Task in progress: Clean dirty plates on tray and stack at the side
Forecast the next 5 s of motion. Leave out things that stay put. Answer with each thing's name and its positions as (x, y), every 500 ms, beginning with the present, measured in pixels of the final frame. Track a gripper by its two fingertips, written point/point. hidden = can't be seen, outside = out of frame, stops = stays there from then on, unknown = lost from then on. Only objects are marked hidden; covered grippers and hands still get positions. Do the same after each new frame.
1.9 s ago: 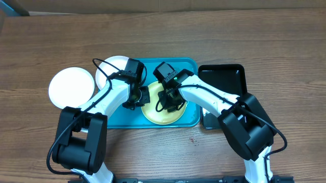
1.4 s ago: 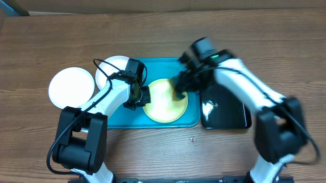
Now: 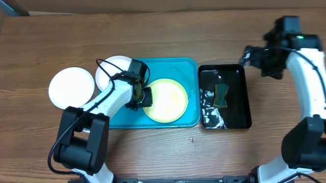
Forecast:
yellow plate: (165, 101) (166, 80) (177, 67) (207, 70) (217, 67) (214, 70) (171, 65) (92, 65) (58, 75) (67, 84) (72, 88)
robot's left gripper: (141, 104)/(149, 103) (144, 92)/(144, 92) (153, 63)/(153, 63) (184, 71)/(184, 71) (199, 68)/(199, 68) (197, 65)/(197, 65) (155, 61)/(155, 61) (59, 80)/(59, 80) (43, 94)/(43, 94) (45, 97)/(55, 82) (83, 72)/(92, 68)
robot's right gripper: (243, 64)/(266, 73) (255, 64)/(278, 75) stops

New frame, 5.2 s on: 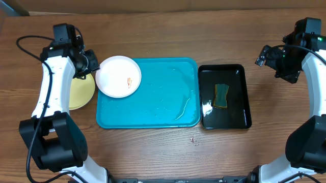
pinkish white plate: (118, 77) (118, 77) (122, 79) (123, 79) (123, 79) (131, 80) (152, 81) (152, 81) (162, 86) stops
robot's left gripper: (87, 70)/(96, 65) (94, 78)/(100, 75) (98, 80)/(103, 78) (106, 78)/(109, 77) (98, 72)/(103, 71) (111, 82)/(115, 81) (130, 90)/(138, 89) (131, 87)/(134, 87) (140, 88)/(140, 88) stops
robot's right gripper: (256, 64)/(279, 75) (256, 64)/(279, 75) (256, 64)/(279, 75) (256, 64)/(279, 75) (256, 64)/(279, 75) (256, 64)/(279, 75) (256, 64)/(279, 75) (257, 58)/(279, 70) (230, 82)/(244, 87) (221, 103)/(221, 103) (222, 83)/(224, 84)

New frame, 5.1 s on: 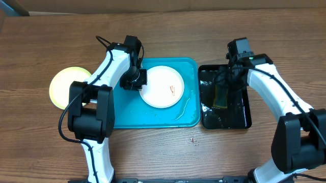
pinkish white plate: (161, 87) (161, 87) (161, 87) (161, 87) (161, 87) (161, 88) (161, 87) (168, 88) (173, 88) stops
green and yellow sponge: (221, 97) (221, 98) (221, 99) (223, 102) (226, 102) (230, 101) (229, 98) hidden hidden hidden (180, 91)
robot's left gripper: (139, 89)/(140, 89) (138, 89)/(140, 89) (138, 89)/(141, 88) (136, 85)/(143, 84) (139, 86)/(139, 86) (139, 91)/(140, 91) (139, 90)/(140, 90) (146, 87)/(146, 87) (152, 88)/(152, 88) stops
robot's right gripper: (222, 84)/(223, 84) (215, 90)/(223, 92) (218, 92)/(230, 95) (222, 102)/(223, 102) (227, 95)/(227, 95) (235, 97)/(235, 97) (228, 97)/(228, 97) (210, 75)/(210, 75) (191, 78)/(191, 78) (192, 89)/(192, 89) (180, 90)/(180, 90)

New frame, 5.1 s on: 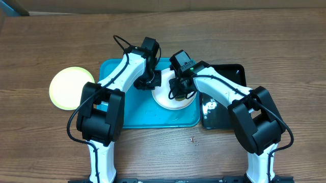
pinkish white plate: (174, 88) (174, 88) (174, 88) (173, 88) (165, 85) (147, 64) (159, 58) (161, 59) (128, 68) (107, 76) (86, 83)
green and yellow sponge: (180, 91) (187, 80) (222, 89) (224, 96) stops
robot's left gripper: (152, 88)/(152, 88) (152, 88)/(152, 88) (149, 87)/(155, 87) (149, 87)/(151, 87) (142, 87)/(142, 87) (120, 63)/(120, 63) (144, 62)/(144, 62) (145, 60)/(145, 60) (93, 70)/(93, 70) (47, 98)/(47, 98) (51, 99)/(66, 80)
robot's right gripper: (178, 91)/(178, 91) (187, 77)/(187, 77) (222, 90)/(222, 90) (220, 85)/(238, 87) (249, 71)/(272, 80) stops

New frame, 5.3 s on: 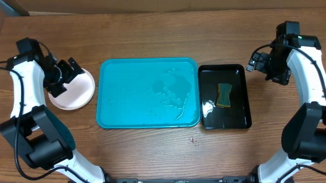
robot's left gripper: (67, 89)/(84, 72) (69, 88)/(85, 71) (69, 88)/(85, 71) (69, 88)/(86, 71) (69, 88)/(86, 71) (69, 88)/(86, 71) (69, 88)/(86, 71) (69, 88)/(86, 71) (69, 88)/(86, 71) (69, 88)/(86, 71) (87, 75)/(107, 62)
robot's right gripper: (249, 71)/(272, 80) (249, 71)/(272, 80) (243, 58)/(272, 64) (293, 113)/outside (313, 161)/outside (258, 101)/(292, 95) (239, 101)/(267, 97) (234, 105)/(261, 101) stops

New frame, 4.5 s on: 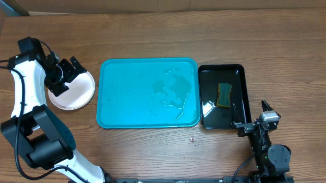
robot's left gripper: (69, 88)/(86, 71) (87, 75)/(107, 62) (89, 63)/(118, 58) (79, 107)/(111, 105) (60, 98)/(100, 110) (73, 99)/(106, 104) (92, 102)/(119, 102) (96, 106)/(122, 107) stops

